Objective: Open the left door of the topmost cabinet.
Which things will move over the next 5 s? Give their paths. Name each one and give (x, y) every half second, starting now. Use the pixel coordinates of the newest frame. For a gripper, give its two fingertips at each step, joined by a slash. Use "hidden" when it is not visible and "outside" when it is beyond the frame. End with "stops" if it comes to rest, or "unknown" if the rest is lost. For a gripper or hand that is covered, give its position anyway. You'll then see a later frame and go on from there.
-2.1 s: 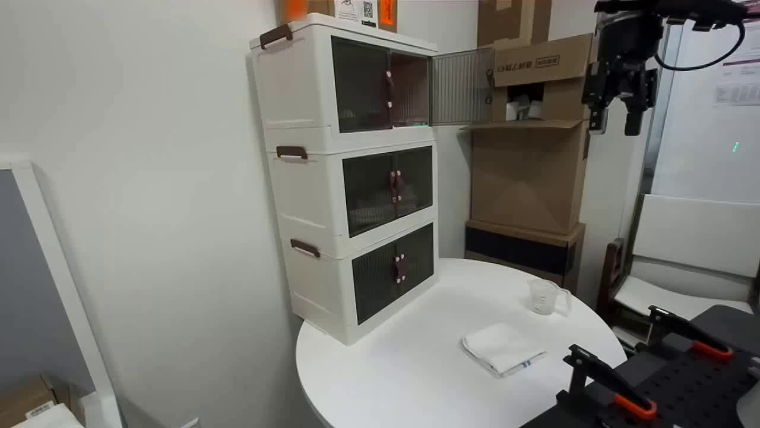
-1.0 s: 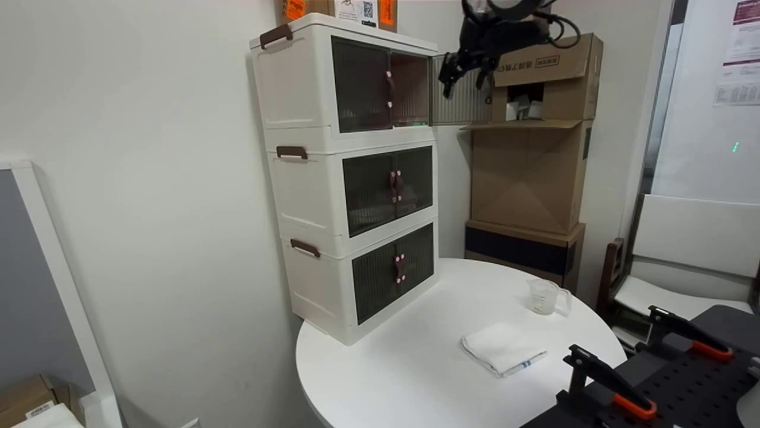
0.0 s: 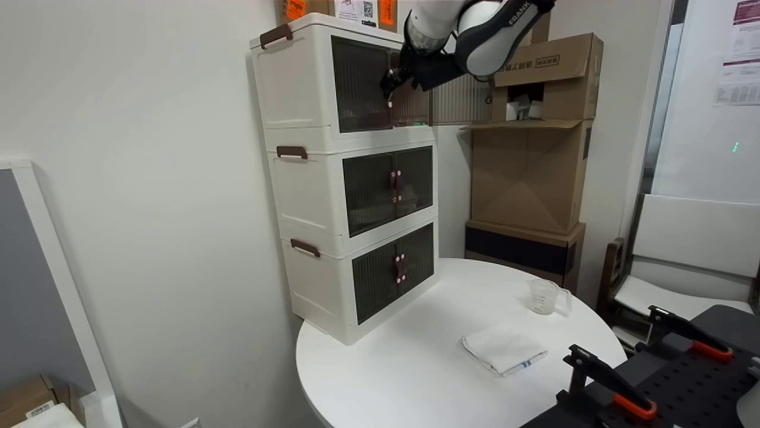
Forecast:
gripper: (411, 88)/(386, 98) (407, 96)/(393, 103) (398, 91)/(397, 91) (401, 98)/(401, 98) (418, 107)/(416, 109) (426, 83)/(414, 93) (425, 69)/(402, 91) (410, 77)/(386, 93) (404, 68)/(379, 82) (408, 80)/(384, 95) (398, 86)/(387, 93)

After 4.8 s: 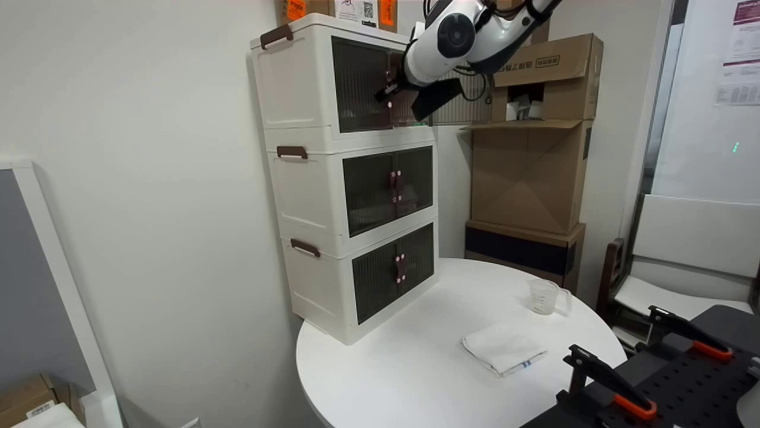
dark translucent ribbed cabinet door: (362, 87) (366, 86) (373, 85) (373, 83) (370, 81) (362, 79) (350, 77) (340, 76) stops
gripper: (401, 84)/(386, 94) (395, 91)/(393, 92) (408, 89)/(407, 90) (414, 89)/(399, 97) (410, 87)/(383, 98) (402, 81)/(375, 90) (388, 58)/(362, 53) (407, 56)/(388, 41) (443, 7)/outside (495, 65)/(493, 21) (550, 125)/(534, 104)

